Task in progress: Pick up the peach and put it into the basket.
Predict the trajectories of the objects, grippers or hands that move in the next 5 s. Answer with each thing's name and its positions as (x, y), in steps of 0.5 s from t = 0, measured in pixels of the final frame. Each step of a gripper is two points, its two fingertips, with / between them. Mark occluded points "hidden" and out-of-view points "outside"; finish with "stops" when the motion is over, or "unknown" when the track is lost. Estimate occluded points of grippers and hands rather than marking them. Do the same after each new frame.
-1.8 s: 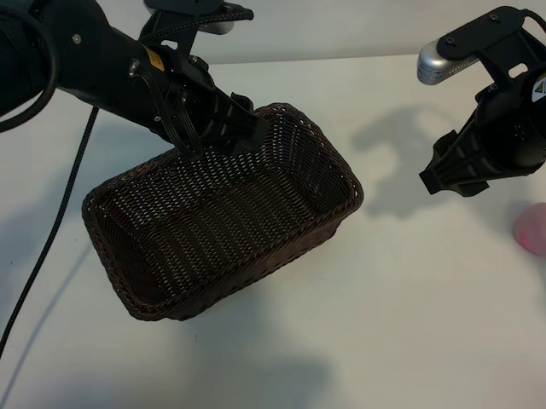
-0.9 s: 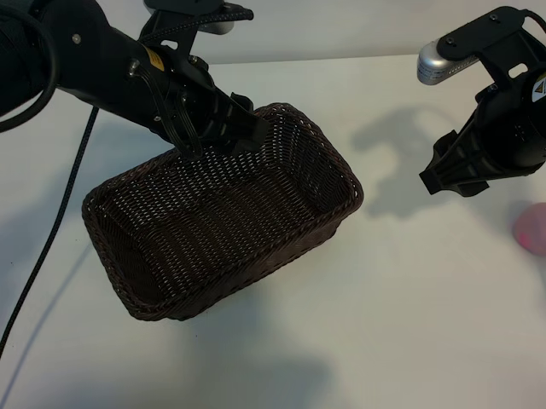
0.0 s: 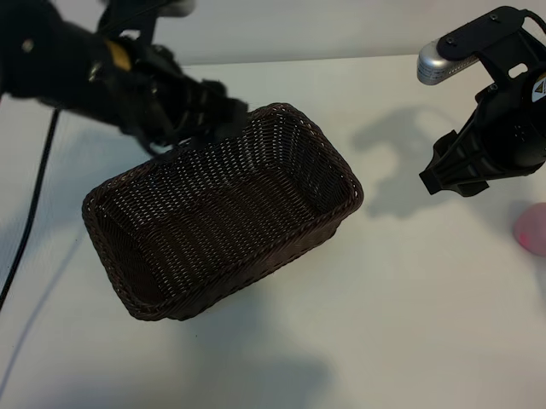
dark brown wicker basket: (223, 211) (223, 211) (223, 211) (223, 211) (223, 211) (223, 211) (223, 211) (223, 211) (226, 210) (232, 208) (241, 208)
left gripper: (227, 139)/(217, 134) (146, 199)/(131, 197) (126, 229)/(105, 234) (118, 243)/(86, 254) (134, 241)/(94, 257) (143, 231)/(101, 255) (148, 230)/(107, 254) (152, 236)/(115, 256) (150, 239)/(122, 252) (145, 240)/(130, 247) (147, 237)/(136, 241)

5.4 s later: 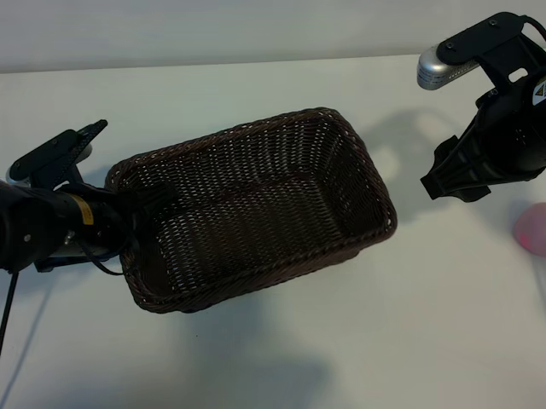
dark brown wicker basket: (251, 210) (252, 221) (254, 199) (262, 173) (279, 160) (288, 156) (291, 166) (295, 168) (302, 175) stops
left gripper: (152, 232)/(142, 235) (152, 232)/(142, 235) (151, 203)/(141, 205) (160, 176)/(150, 177) (180, 161)/(170, 162) (195, 152)/(184, 153) (200, 160)/(190, 161) (205, 161)/(195, 162) (213, 170)/(203, 170) (214, 169)/(202, 170) (227, 164)/(182, 173)

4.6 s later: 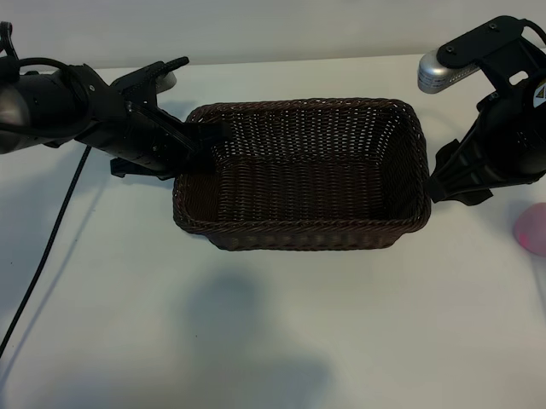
left gripper: (214, 169)/(202, 170) (229, 163)/(179, 174) (205, 151)/(151, 163) (171, 137)/(120, 149) (136, 124)/(90, 135) outside outside outside outside outside outside

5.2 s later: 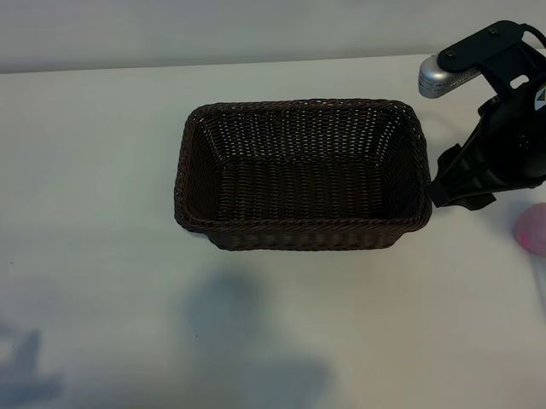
right gripper: (468, 208)/(476, 206) (468, 208)/(476, 206) (468, 207)/(476, 206) (467, 204)/(474, 202) (487, 205)/(498, 201) (507, 205)/(522, 201) (527, 206)/(544, 200) (528, 216)/(544, 206) (529, 225)/(544, 211) outside outside

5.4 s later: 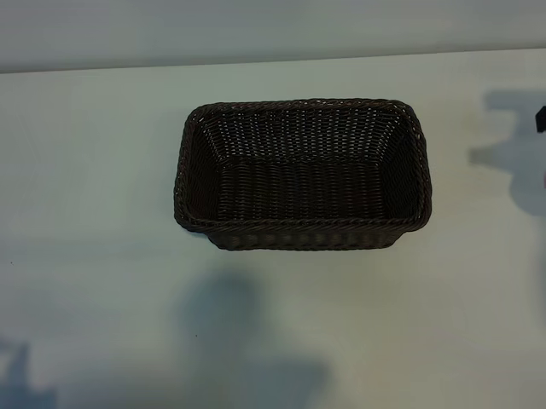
pink peach: hidden (502, 130) (453, 145) (398, 160) (364, 169) (339, 184) (328, 194) stops
right gripper: outside (497, 124)/(522, 107) (448, 138)/(471, 121) (392, 154)/(413, 136) (357, 163)/(375, 146) (333, 179)/(349, 163) (322, 190)/(337, 174) (313, 194)/(343, 173) (305, 190)/(352, 166) (300, 167)/(352, 144) (336, 135)/(385, 116)

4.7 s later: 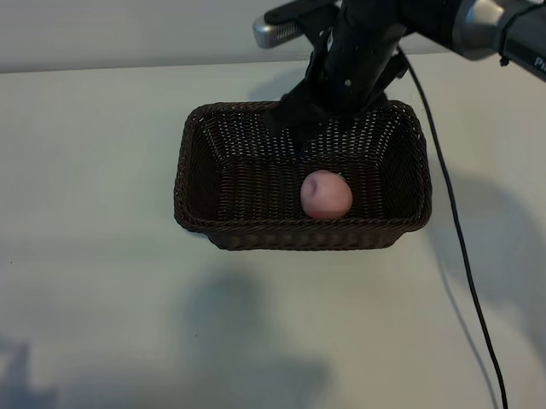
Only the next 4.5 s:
right gripper: (299, 152)/(348, 130) (366, 122)/(415, 106) (442, 95)/(492, 84) (513, 82)/(539, 75) outside outside outside outside outside outside

